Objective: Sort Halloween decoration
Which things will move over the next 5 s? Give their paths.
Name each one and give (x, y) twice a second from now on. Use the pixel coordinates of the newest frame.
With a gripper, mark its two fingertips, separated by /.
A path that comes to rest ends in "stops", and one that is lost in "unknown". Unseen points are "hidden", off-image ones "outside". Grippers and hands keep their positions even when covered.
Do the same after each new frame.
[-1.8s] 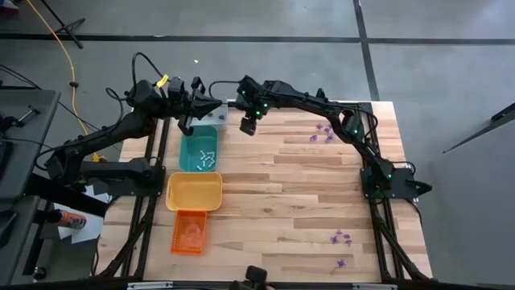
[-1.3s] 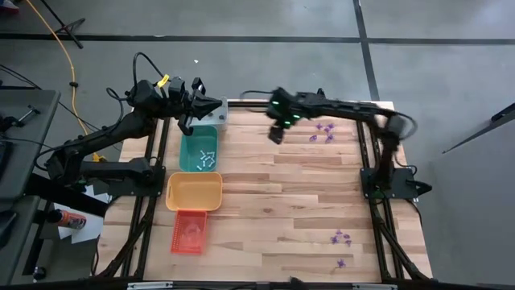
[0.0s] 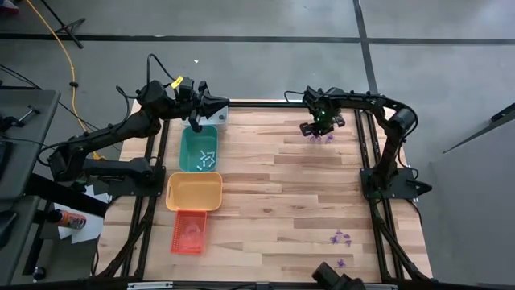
small purple Halloween decoration: (314, 138) (314, 138) (314, 138) (314, 138) hidden hidden hidden hidden hidden hidden (266, 120)
robot's left gripper: (229, 101)/(229, 101) (229, 101)/(229, 101) (229, 101)/(229, 101) (229, 101)/(229, 101) (229, 102)/(229, 102) (229, 102)/(229, 102) (229, 102)/(229, 102) (229, 101)/(229, 101) (233, 111)/(233, 111) (249, 125)/(249, 125) (241, 116)/(241, 116)
robot's right gripper: (316, 138)/(321, 136) (315, 137)/(320, 137) (317, 139)/(322, 139) (317, 140)/(321, 140) (318, 139)/(322, 138) (314, 138)/(317, 136) (314, 138)/(317, 136) (317, 136)/(317, 135) (297, 116)/(298, 116) (267, 118)/(267, 118) (267, 119)/(267, 119)

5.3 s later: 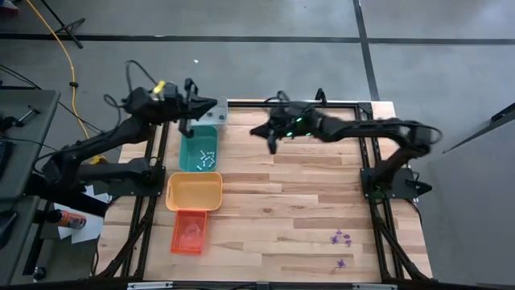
robot's left gripper: (217, 102)/(217, 102) (211, 104)/(211, 104) (212, 104)/(212, 104) (212, 102)/(212, 102) (217, 118)/(217, 118) (230, 142)/(230, 142) (241, 155)/(241, 155) stops
robot's right gripper: (251, 132)/(251, 132) (219, 165)/(219, 165) (211, 185)/(211, 184) (214, 193)/(214, 184) (253, 190)/(254, 180) (313, 212)/(316, 204) (347, 234)/(353, 226) (344, 241)/(353, 236) (344, 239)/(353, 235) (347, 234)/(349, 234) (345, 233)/(351, 230)

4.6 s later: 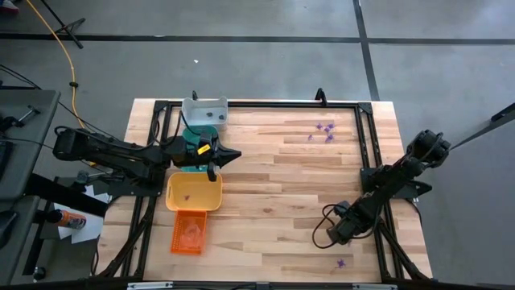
small purple Halloween decoration: hidden hidden hidden hidden hidden hidden hidden hidden (249, 161) hidden (209, 194)
robot's left gripper: (241, 154)/(241, 154) (241, 154)/(241, 154) (241, 155)/(241, 155) (241, 155)/(241, 155) (241, 155)/(241, 155) (224, 136)/(224, 136) (233, 149)/(233, 149) (241, 161)/(241, 161) (242, 160)/(242, 160) (241, 156)/(241, 156) (233, 144)/(233, 144)
robot's right gripper: (348, 234)/(349, 233) (345, 234)/(353, 230) (349, 237)/(356, 232) (349, 237)/(353, 235) (351, 236)/(351, 236) (347, 230)/(347, 230) (294, 207)/(294, 207) (255, 167)/(255, 167) (252, 162)/(252, 162) (250, 163)/(250, 162) (224, 195)/(224, 195)

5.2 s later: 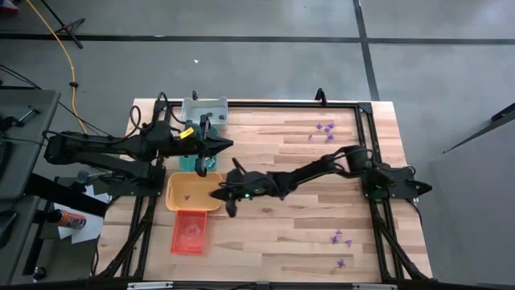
robot's left gripper: (233, 143)/(233, 143) (233, 141)/(233, 141) (233, 140)/(233, 140) (237, 142)/(237, 142) (247, 148)/(247, 148) stops
robot's right gripper: (211, 195)/(212, 194) (211, 197)/(214, 189) (259, 185)/(262, 175) (278, 161)/(281, 152) (276, 153)/(277, 147) (276, 151)/(276, 151) (301, 203)/(302, 203) (338, 232)/(339, 230) (339, 238)/(340, 230) (338, 237)/(338, 228) (339, 231)/(339, 231)

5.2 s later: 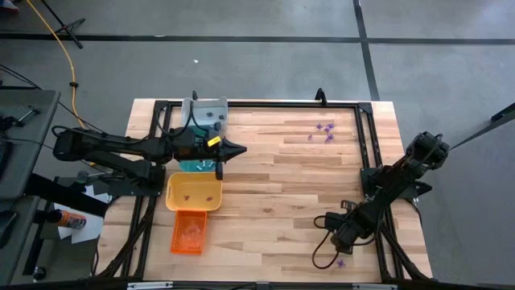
small purple Halloween decoration: hidden (258, 173) (250, 162) (244, 156) (245, 158) (245, 160) hidden hidden hidden (217, 189) (217, 189)
robot's left gripper: (246, 150)/(246, 150) (241, 149)/(241, 149) (239, 157)/(239, 157) (238, 157)/(238, 157) (239, 149)/(239, 149) (237, 134)/(237, 134) (238, 132)/(238, 132) (238, 132)/(238, 132) (238, 133)/(238, 133) (236, 125)/(236, 125) (243, 128)/(243, 128)
robot's right gripper: (338, 230)/(338, 230) (289, 196)/(289, 196) (248, 155)/(248, 155) (248, 155)/(248, 155) (246, 156)/(246, 156) (247, 166)/(247, 166) (211, 186)/(211, 186) (205, 187)/(205, 187) (206, 188)/(208, 180) (262, 183)/(261, 175) (281, 167)/(282, 161)

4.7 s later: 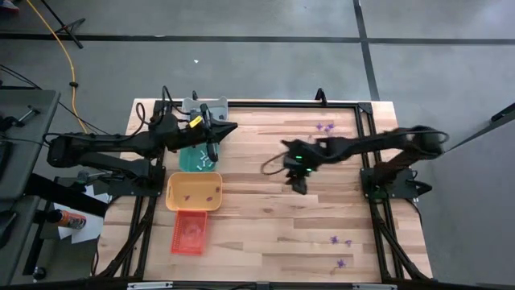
robot's left gripper: (237, 125)/(237, 125) (249, 136)/(249, 136) (255, 146)/(255, 146) stops
robot's right gripper: (285, 184)/(286, 178) (277, 153)/(278, 147) (275, 145)/(275, 143) (275, 142)/(275, 142) (275, 139)/(275, 139) (283, 113)/(283, 113) (287, 101)/(287, 101) (311, 129)/(311, 129) (313, 136)/(313, 136) (313, 132)/(314, 132) (310, 127)/(316, 131)

